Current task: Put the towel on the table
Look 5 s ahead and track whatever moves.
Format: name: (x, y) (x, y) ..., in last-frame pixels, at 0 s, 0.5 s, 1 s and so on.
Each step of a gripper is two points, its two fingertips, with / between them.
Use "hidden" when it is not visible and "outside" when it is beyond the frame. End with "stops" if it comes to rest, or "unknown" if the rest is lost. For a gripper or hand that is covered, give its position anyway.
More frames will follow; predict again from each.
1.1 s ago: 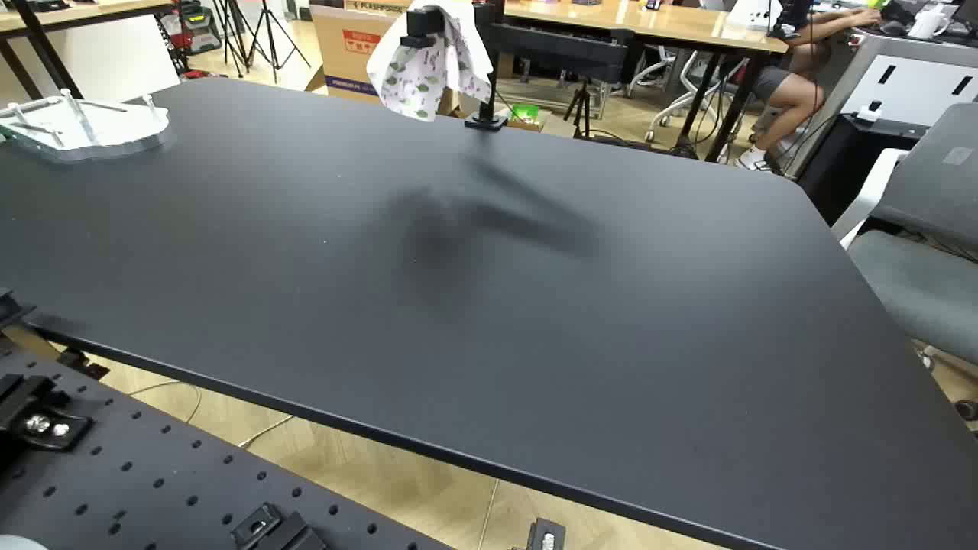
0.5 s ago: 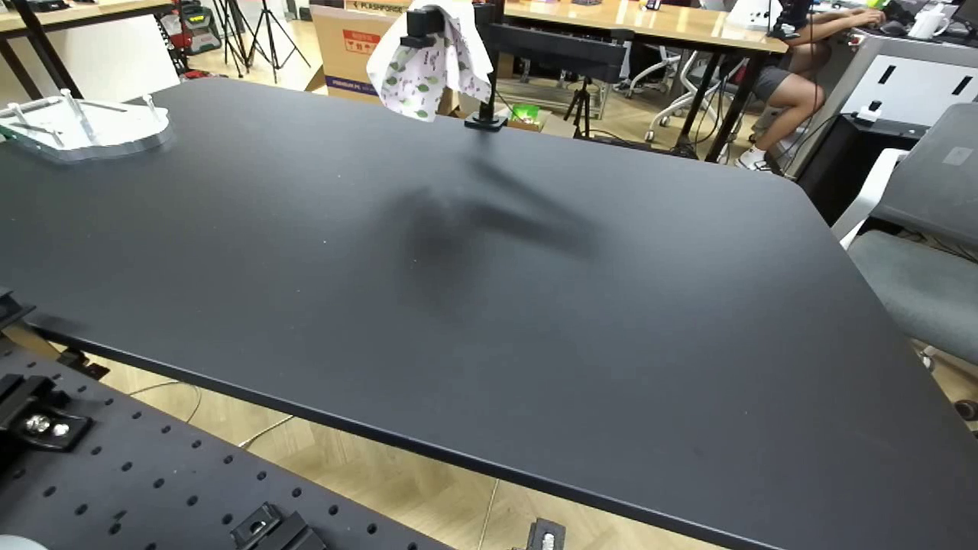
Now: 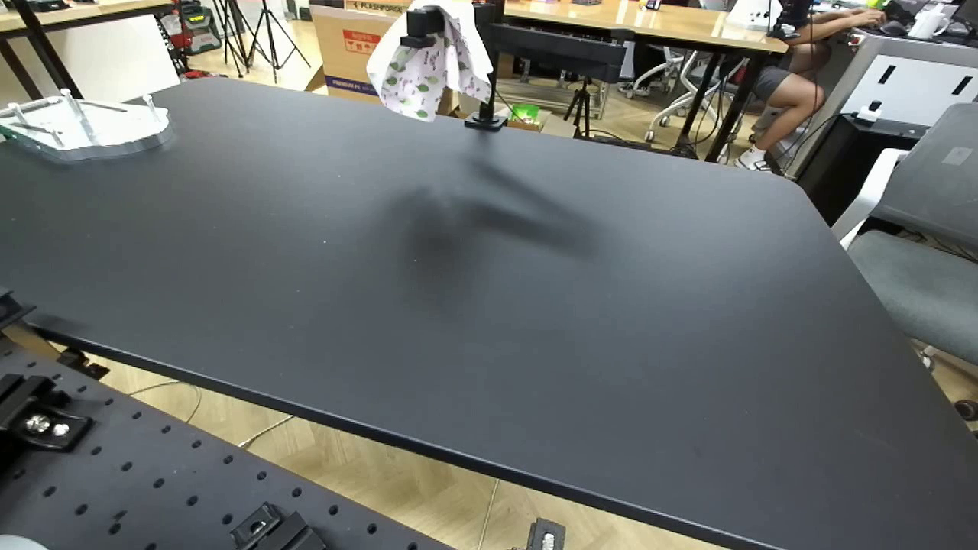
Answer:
white leaf-patterned towel: (428, 61) (428, 61) (428, 61) (428, 61) (428, 61) (428, 61) (427, 62) (425, 62) (423, 55) (385, 50) (322, 47)

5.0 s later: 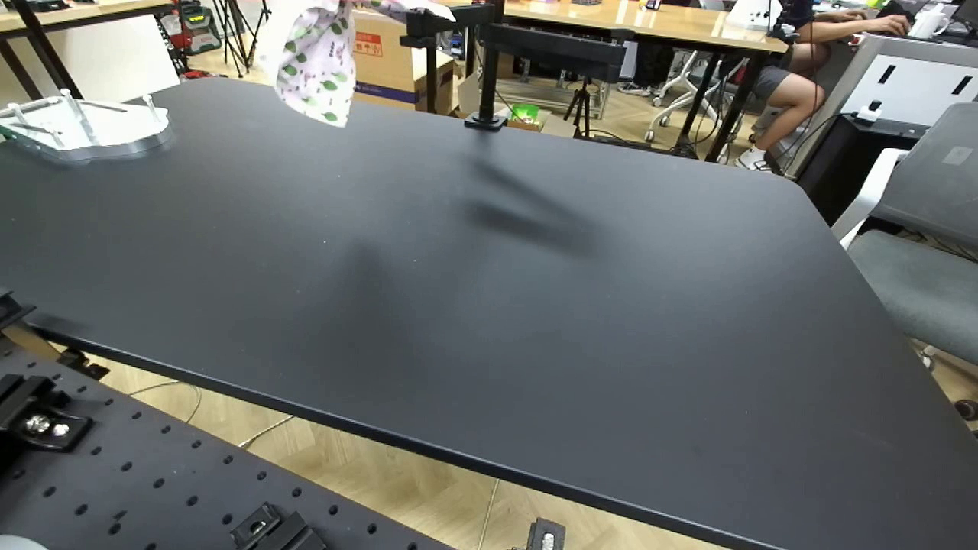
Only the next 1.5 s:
white leaf-patterned towel: (322, 47) (329, 122) (328, 168) (327, 177)
black robot gripper: outside (316, 41)/(324, 42) (310, 95)/(324, 97) (296, 110)/(327, 113)

